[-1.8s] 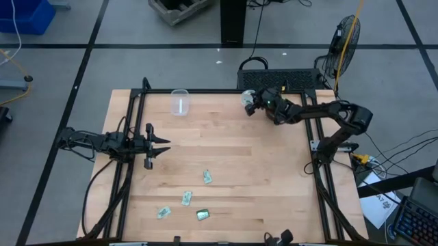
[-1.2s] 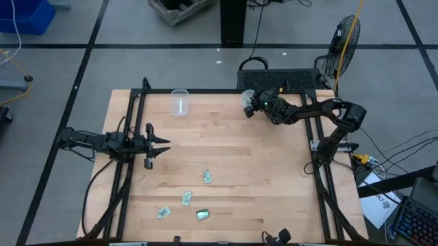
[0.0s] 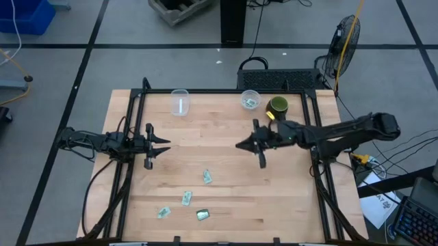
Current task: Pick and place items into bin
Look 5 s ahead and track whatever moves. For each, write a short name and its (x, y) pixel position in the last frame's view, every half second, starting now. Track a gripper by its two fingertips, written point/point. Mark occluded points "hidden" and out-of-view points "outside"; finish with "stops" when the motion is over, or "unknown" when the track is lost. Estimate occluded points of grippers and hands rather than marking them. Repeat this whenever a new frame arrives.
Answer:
robot's left gripper: (170, 142)/(170, 148) (170, 142)/(170, 148) (170, 142)/(170, 148) (170, 142)/(170, 148) (170, 142)/(170, 148) (170, 142)/(170, 148) (170, 142)/(170, 148) (170, 141)/(170, 147) (158, 130)/(156, 135) (179, 144)/(179, 150) (200, 168)/(200, 173)
robot's right gripper: (237, 143)/(237, 142) (244, 160)/(244, 160) (265, 156)/(265, 156) (274, 148)/(274, 148) stops

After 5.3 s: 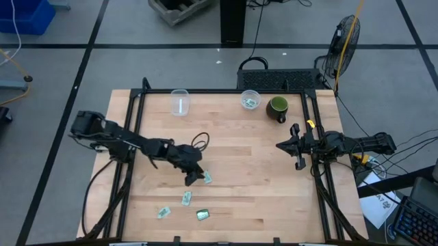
light green packet: (207, 176) (206, 177) (206, 177) (205, 177) (206, 169) (208, 157) (205, 133) (189, 101) (176, 93) (177, 96) (178, 99)
robot's left gripper: (203, 172)/(204, 177) (203, 171)/(205, 178) (204, 172)/(206, 179) (205, 174)/(206, 180) (207, 170)/(207, 171) (210, 155)/(210, 155) (205, 127)/(205, 127) (187, 96)/(187, 96) (173, 88)/(174, 88) (172, 89)/(173, 90) (175, 92)/(176, 92)

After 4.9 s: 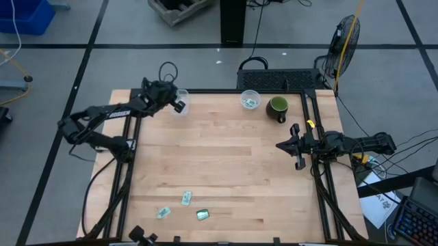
robot's left gripper: (175, 91)/(175, 91) (174, 93)/(175, 94) (187, 100)/(188, 101) (201, 138)/(201, 139) (192, 178)/(191, 179) (184, 192)/(182, 201) (185, 199)/(182, 211) (188, 195)/(185, 206) (191, 196)/(190, 200) (190, 196)/(190, 197) (190, 194)/(187, 204)

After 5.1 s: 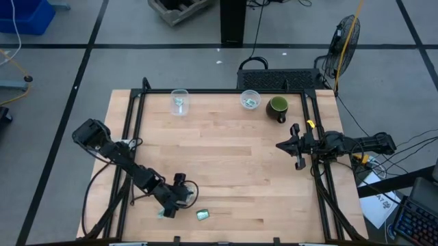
light green packet: (190, 194) (190, 192) (187, 166) (183, 133) (180, 108) (179, 98) (181, 102) (182, 105) (182, 106) stops
robot's left gripper: (190, 194)/(187, 205) (188, 193)/(187, 198) (191, 184)/(190, 185) (188, 133)/(188, 134) (182, 103)/(182, 103) (179, 95)/(179, 96) (179, 100)/(180, 101) (180, 102)/(181, 102) (179, 102)/(181, 103) (183, 103)/(185, 106) (191, 116)/(192, 120)

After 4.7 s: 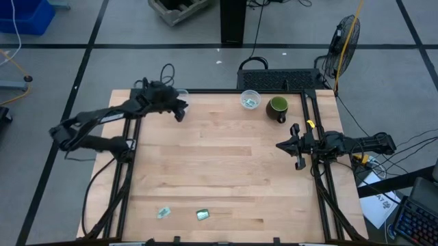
dark-edged green packet: (203, 215) (203, 215) (203, 215) (203, 215) (203, 215) (203, 215) (203, 215) (203, 214) (205, 207) (205, 194) (202, 168)
robot's left gripper: (186, 103)/(188, 105) (193, 137)/(193, 141) (187, 187)/(184, 191) (192, 204)/(189, 208) (194, 214)/(191, 217) (200, 213)/(196, 219) (203, 217)/(198, 224) (203, 213)/(199, 219) (202, 213)/(201, 213) (206, 203)/(205, 203) (204, 182)/(204, 182)

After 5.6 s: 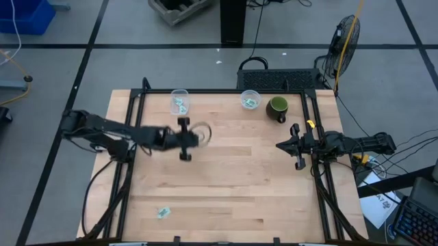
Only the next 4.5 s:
dark-edged green packet: (199, 136) (184, 100) hidden hidden hidden hidden (178, 101) stops
robot's left gripper: (198, 136)/(198, 136) (184, 96)/(184, 96) (182, 92)/(182, 92) (181, 98)/(181, 98) (180, 99)/(181, 99) (175, 93)/(178, 97) (176, 106)/(179, 111) (176, 133)/(178, 138) (172, 159)/(171, 167) (161, 193)/(158, 200)

